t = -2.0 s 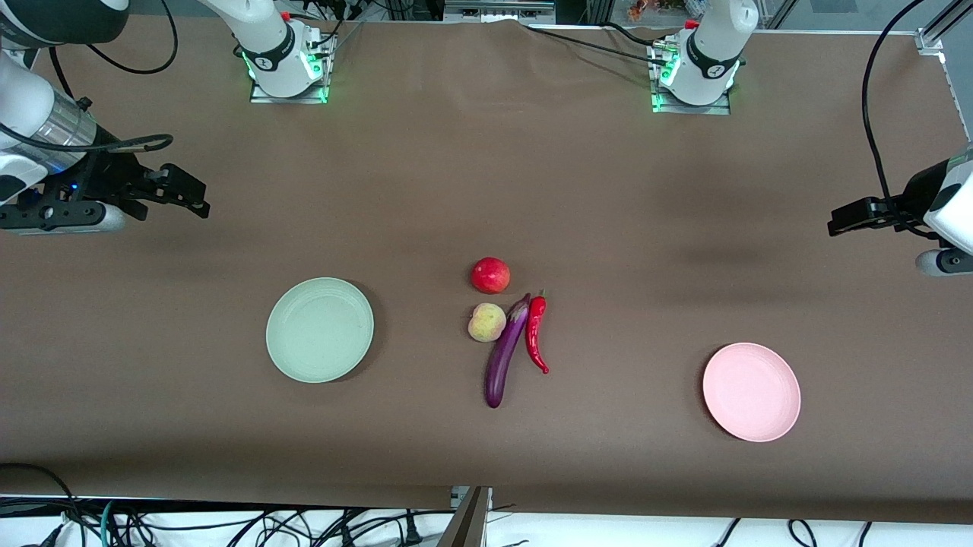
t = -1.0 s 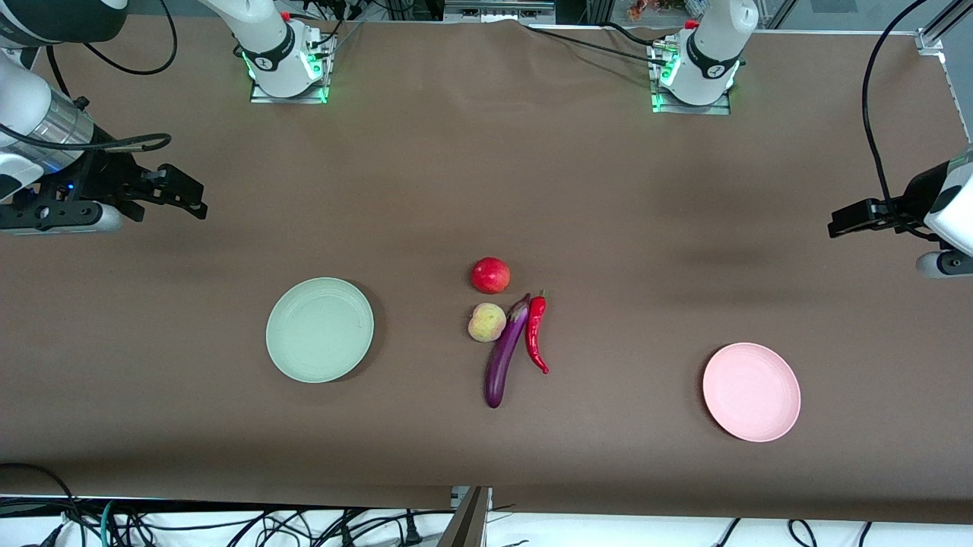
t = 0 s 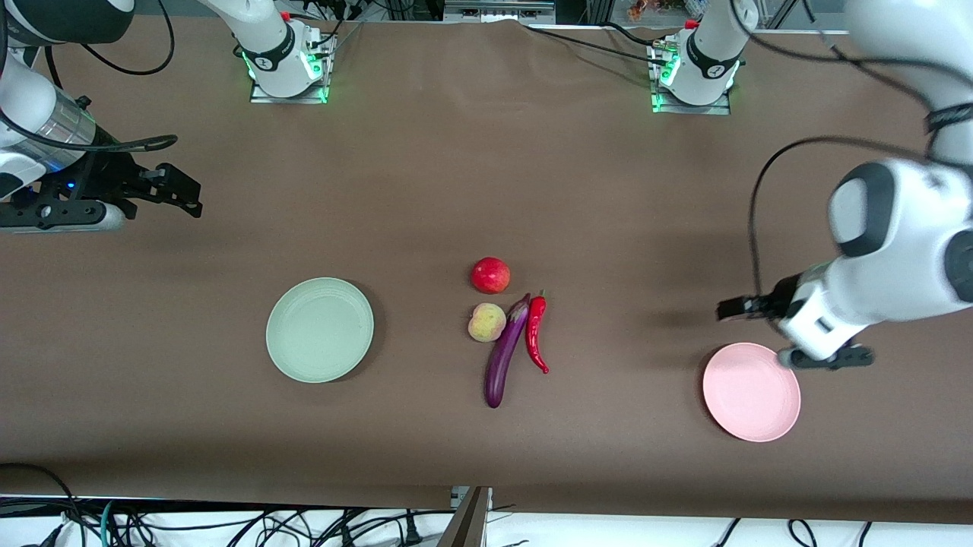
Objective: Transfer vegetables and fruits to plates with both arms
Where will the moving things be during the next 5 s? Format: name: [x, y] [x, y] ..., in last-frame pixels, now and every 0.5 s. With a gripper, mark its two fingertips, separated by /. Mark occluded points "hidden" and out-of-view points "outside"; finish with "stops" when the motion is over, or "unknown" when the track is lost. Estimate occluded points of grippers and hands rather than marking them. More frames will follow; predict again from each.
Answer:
red chili pepper: [535, 331] [535, 331] [535, 331] [536, 331] [539, 330] [541, 330] [581, 344] [660, 375] [724, 390] [740, 391] [743, 392]
robot's left gripper: [720, 313]/[767, 312] [614, 357]/[656, 352] [556, 351]/[596, 347] [536, 340]/[575, 337] [524, 332]/[563, 332] [524, 333]/[556, 332] [550, 346]/[560, 346] [643, 379]/[654, 379] [723, 393]/[734, 393] [732, 394]/[743, 395] [738, 400]/[767, 401]
robot's right gripper: [137, 214]/[197, 212] [148, 212]/[207, 209] [143, 212]/[203, 209] [143, 212]/[203, 209] [143, 212]/[203, 209] [143, 212]/[203, 209] [143, 212]/[203, 209] [147, 209]/[207, 206] [198, 221]/[253, 216] [314, 251]/[361, 256] [437, 252]/[474, 267]

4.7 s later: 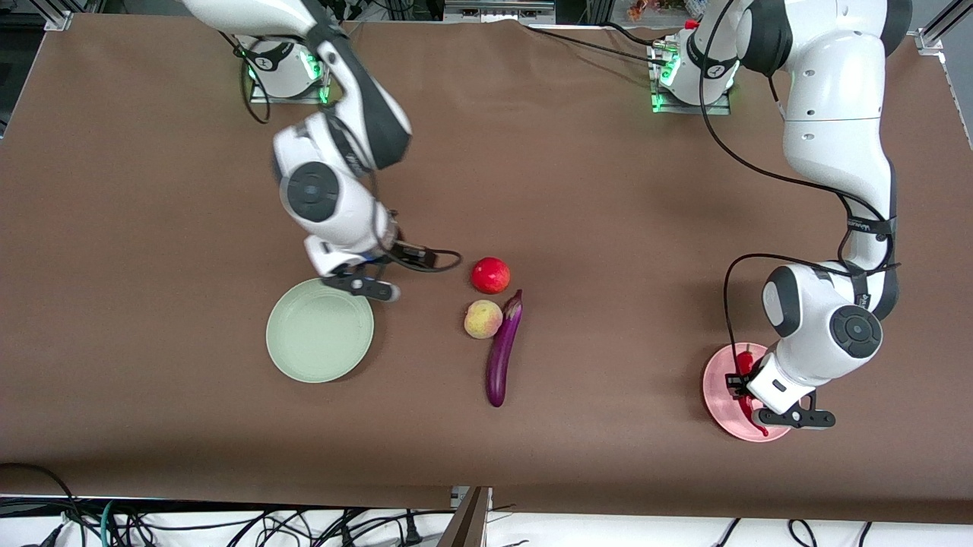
red pomegranate: [490, 275] [489, 276] [488, 276] [488, 277] [439, 283] [326, 302] [310, 331] [297, 356] stops
robot's left gripper: [734, 395]/[747, 396] [738, 397]/[779, 398] [712, 385]/[758, 387] [714, 366]/[761, 365] [639, 359]/[685, 355] [585, 361]/[629, 360] [531, 363]/[572, 361] [503, 346]/[544, 348] [499, 353]/[537, 356] [512, 362]/[543, 365] [535, 378]/[571, 380]
robot's right gripper: [383, 255]/[426, 266] [455, 246]/[490, 262] [464, 259]/[498, 276] [476, 265]/[505, 280] [447, 272]/[477, 287] [298, 296]/[333, 302] [304, 303]/[346, 307] [382, 295]/[422, 307] [444, 303]/[480, 316] stops

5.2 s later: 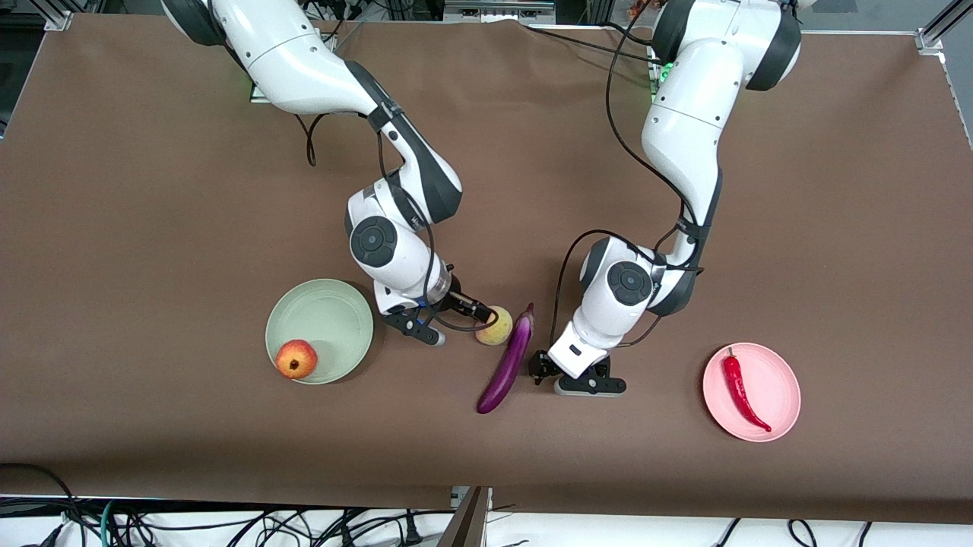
yellow-pink peach: [493, 325] [491, 327] [491, 328] [487, 328] [469, 332] [415, 334] [359, 329] [346, 335] stops
purple eggplant: [509, 362] [509, 362] [509, 362] [509, 362] [509, 362] [509, 362] [509, 362] [548, 385] [666, 422] [782, 415] [765, 406]
robot's left gripper: [537, 380]/[574, 382] [543, 386]/[582, 387] [557, 395]/[597, 394] [556, 394]/[595, 393] [538, 385]/[577, 385] [506, 365]/[545, 368] [490, 347]/[527, 354] [516, 363]/[533, 366] [660, 409]/[678, 413] [789, 408]/[808, 412] [758, 397]/[775, 402]
robot's right gripper: [446, 302]/[481, 318] [478, 302]/[511, 319] [488, 309]/[520, 325] [472, 317]/[506, 328] [461, 328]/[493, 335] [410, 326]/[446, 329] [314, 327]/[355, 325] [296, 324]/[336, 325] [215, 253]/[266, 252] [129, 173]/[188, 170] [128, 176]/[188, 171]

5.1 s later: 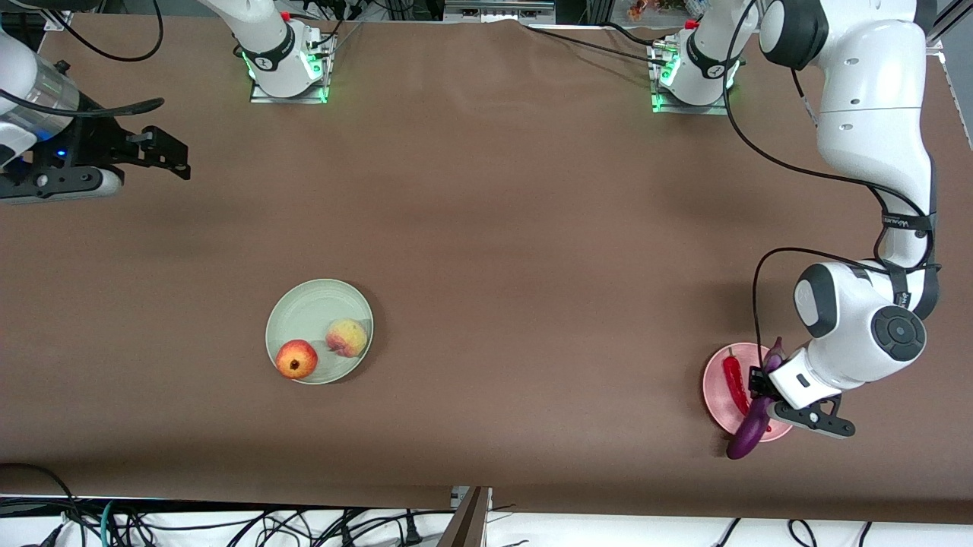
robot's left gripper: [753, 394]/[770, 399] [751, 382]/[768, 388] [746, 377]/[787, 391] [746, 378]/[790, 393] [763, 358]/[811, 372] [845, 305]/[911, 313] [851, 236]/[917, 233] [834, 222]/[897, 218] [825, 221]/[887, 218] stops

